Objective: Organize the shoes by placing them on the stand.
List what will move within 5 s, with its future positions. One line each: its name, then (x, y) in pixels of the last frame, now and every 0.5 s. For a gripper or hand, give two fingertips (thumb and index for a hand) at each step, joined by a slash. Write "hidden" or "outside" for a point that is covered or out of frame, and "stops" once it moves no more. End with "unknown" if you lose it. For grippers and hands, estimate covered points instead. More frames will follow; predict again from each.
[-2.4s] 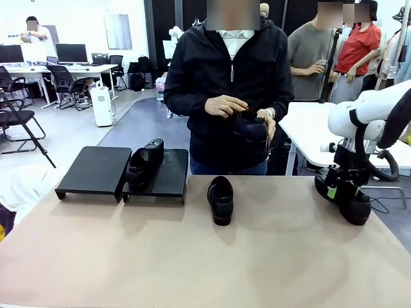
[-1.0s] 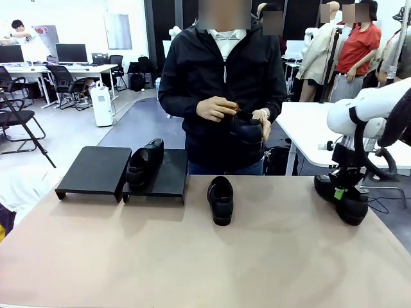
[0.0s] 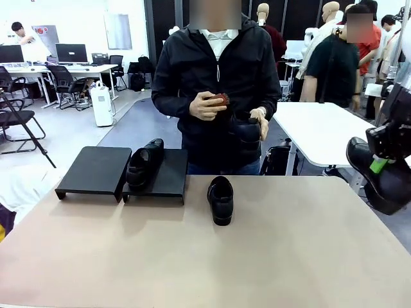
black leather shoe with buckle strap: (380, 176) (375, 176) hidden hidden (373, 220) (289, 249) (220, 270) (207, 262) stops
black leather shoe: (245, 135) (251, 169) (254, 196) (254, 202) stops
reddish-brown shoe brush: (218, 100) (221, 102) (227, 104) (231, 106) (232, 107) hidden hidden hidden hidden hidden hidden
hand on the left: (215, 94)/(223, 100) (218, 96)/(226, 102) (224, 98)/(231, 105) (229, 100)/(236, 107) (230, 101)/(238, 107) outside outside outside outside outside outside
hand on the right: (251, 117)/(263, 139) (260, 156)/(269, 175) (263, 188)/(271, 205) (267, 186)/(274, 201) (273, 178)/(279, 191) outside outside outside outside outside outside
robot's right gripper: (377, 171)/(375, 171) (369, 171)/(367, 171) outside outside (353, 201)/(351, 200) (249, 244)/(248, 244) (210, 272)/(209, 272) (192, 258)/(190, 258) (193, 262)/(186, 261) (202, 258)/(179, 254) (228, 222)/(194, 214)

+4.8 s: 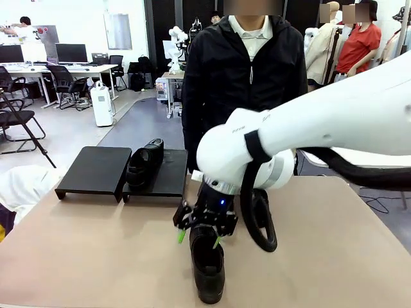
hand on the left: outside (201, 175)/(196, 183) (197, 174)/(192, 182) (195, 173)/(191, 181) (194, 166)/(191, 174) (194, 157)/(191, 165) (193, 149)/(191, 156) (193, 153)/(190, 161) (191, 169)/(187, 175) (196, 174)/(192, 182) (194, 175)/(190, 183)
hand on the right: outside (283, 178)/(287, 186) (275, 177)/(279, 186) (273, 175)/(277, 182) (273, 167)/(276, 175) (274, 159)/(276, 167) (274, 151)/(275, 158) (272, 147)/(273, 155) (271, 161)/(272, 166) (264, 175)/(267, 183) (272, 178)/(276, 186)
robot's left gripper: outside outside outside outside outside (1, 185)/outside (68, 183)/(39, 203) (68, 183)/(39, 203) (62, 170)/(33, 188) (74, 184)/(44, 203) (164, 222)/(130, 234)
robot's right gripper: (211, 245)/(180, 239) (294, 186)/(261, 170) outside outside stops

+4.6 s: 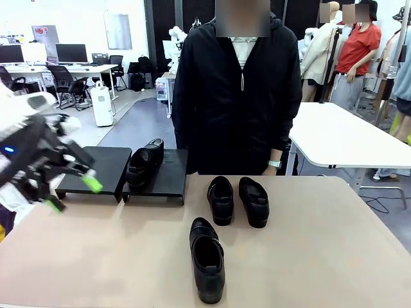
black leather shoe with buckle strap: (207, 261) (207, 261) (207, 261) (207, 261) (207, 261) (207, 261) (207, 256) (205, 234) (202, 211) (169, 198) (166, 180)
hand on the right: (262, 178)/(266, 186) (272, 178)/(276, 186) (271, 177)/(275, 186) (272, 178)/(275, 186) (271, 178)/(275, 186) stops
robot's left gripper: (89, 188)/(58, 207) (178, 232)/(144, 242) (208, 255)/(173, 259) (212, 267)/(177, 268) (213, 265)/(179, 269) (209, 266)/(182, 270) (202, 268)/(192, 269) (199, 264)/(197, 265) (195, 221)/(193, 221) (145, 200)/(143, 200) (162, 204)/(160, 204)

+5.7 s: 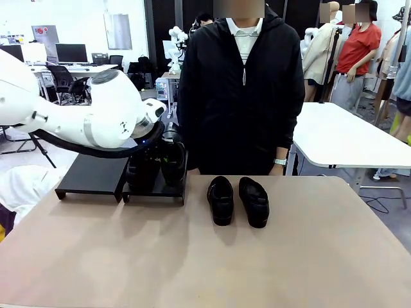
black leather shoe with buckle strap: (173, 155) (172, 154) (172, 154) (172, 157) (171, 162) stops
robot's left gripper: (166, 162)/(165, 162) (168, 166)/(166, 166) (166, 159)/(165, 159) (166, 163)/(163, 163) (175, 159)/(161, 161) (175, 136)/(151, 137) (149, 131)/(123, 140) (28, 147)/(8, 174) (41, 149)/(20, 175) stops

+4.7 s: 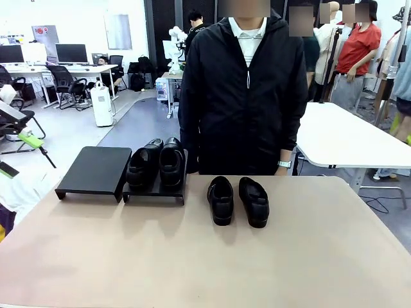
robot's right gripper: outside outside/(397, 150) (259, 212)/(228, 203) (255, 215)/(224, 208) (257, 190)/(229, 187) (242, 187)/(216, 184) (245, 199)/(219, 196) (241, 199)/(216, 194) (234, 196)/(221, 193) (230, 200)/(229, 199) (230, 199)/(229, 199)

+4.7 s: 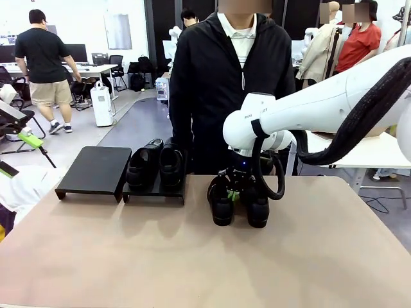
black leather shoe: (220, 200) (224, 204) (228, 208) (220, 214) (203, 222) (184, 238) (162, 246) (150, 249) (148, 254) stops
robot's right gripper: (230, 199)/(230, 199) (227, 198)/(226, 197) (233, 188)/(232, 188) (251, 209)/(250, 209) (241, 203)/(240, 203) (197, 238)/(196, 237) (168, 254)/(167, 254) (152, 254)/(152, 253) (160, 256)/(151, 251) (194, 237)/(168, 224) (330, 200)/(296, 174)

